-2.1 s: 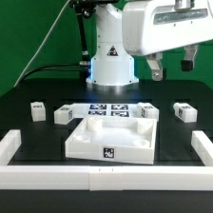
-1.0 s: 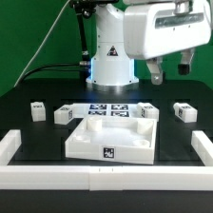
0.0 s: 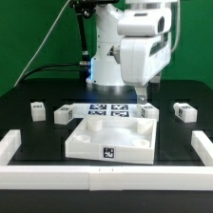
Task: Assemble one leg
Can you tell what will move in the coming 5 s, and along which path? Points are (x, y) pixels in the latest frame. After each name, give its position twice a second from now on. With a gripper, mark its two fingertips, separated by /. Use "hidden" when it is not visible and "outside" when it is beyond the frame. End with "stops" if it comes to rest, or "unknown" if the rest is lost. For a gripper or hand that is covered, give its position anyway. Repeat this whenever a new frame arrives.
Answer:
white square tabletop: (113, 139) (113, 139) (113, 139) (113, 139) (113, 140) (112, 140) (113, 140) (119, 142) (144, 149) (152, 151) (159, 153)
gripper: (145, 101)/(155, 91) (134, 109)/(139, 97) (132, 115)/(136, 104) (130, 127)/(134, 116) (126, 132)/(130, 120) (126, 129)/(129, 122) (128, 126)/(128, 125) (129, 126)/(129, 125) (150, 134)/(150, 132) (156, 136)/(155, 134) (160, 136)/(160, 135)

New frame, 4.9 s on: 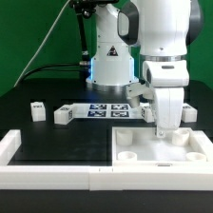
gripper: (160, 136)/(160, 135) (161, 139)/(158, 133) (162, 142)/(157, 130) (163, 127)/(161, 117) (162, 109)/(164, 101) (156, 109)/(171, 102) (169, 107)/(194, 103) (178, 107)/(201, 103) (174, 107)/(197, 102) (176, 112)/(198, 107) (172, 115)/(193, 110)

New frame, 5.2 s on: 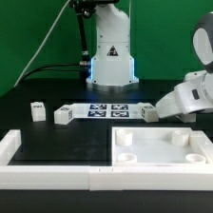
white table leg with tags: (185, 112) (185, 110) (188, 94) (192, 90) (187, 87) (181, 84) (181, 85) (183, 92) (184, 100) (192, 106) (197, 112)
gripper: (176, 114)/(189, 111) (178, 114)/(187, 112) (182, 93)/(191, 91) (185, 92)/(194, 90) (175, 86)/(186, 86) (177, 86)/(188, 85) (174, 85)/(187, 83) (171, 100)/(186, 97) (170, 101)/(185, 98) (177, 106)/(192, 104) (187, 114)/(203, 112)

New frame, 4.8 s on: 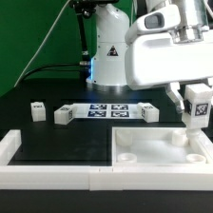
white table leg with tags: (197, 110) (197, 116) (197, 124) (196, 130) (199, 132) (202, 132) (203, 129) (201, 129) (198, 130) (196, 137) (196, 138)
gripper: (187, 115)/(203, 112) (186, 115)/(202, 114) (187, 125)/(203, 123) (187, 133)/(203, 131) (188, 133)/(204, 131) (194, 134)/(210, 132) (193, 131)/(209, 129) (190, 131)/(205, 129) (189, 132)/(204, 130) (186, 139)/(202, 137) (179, 140)/(210, 136)

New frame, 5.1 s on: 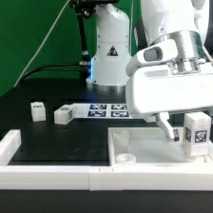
gripper: (179, 140)/(210, 136) (180, 125)/outside (180, 124)/outside (180, 124)/outside (175, 127)/(211, 119) (186, 125)/(202, 121) (186, 124)/(204, 122) (189, 124)/(207, 126) (195, 122)/(208, 128) (186, 121)/outside (181, 131)/outside

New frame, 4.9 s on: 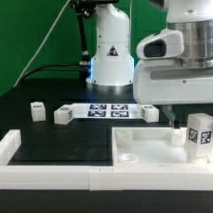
gripper: (181, 129)/outside (180, 135)/outside (187, 135)/(210, 130) (188, 134)/(207, 132) (187, 133)/(204, 136) (190, 132)/(201, 137) (183, 130)/outside (183, 133)/outside (181, 137)/outside (190, 136)/(208, 134) (188, 136)/(207, 135)

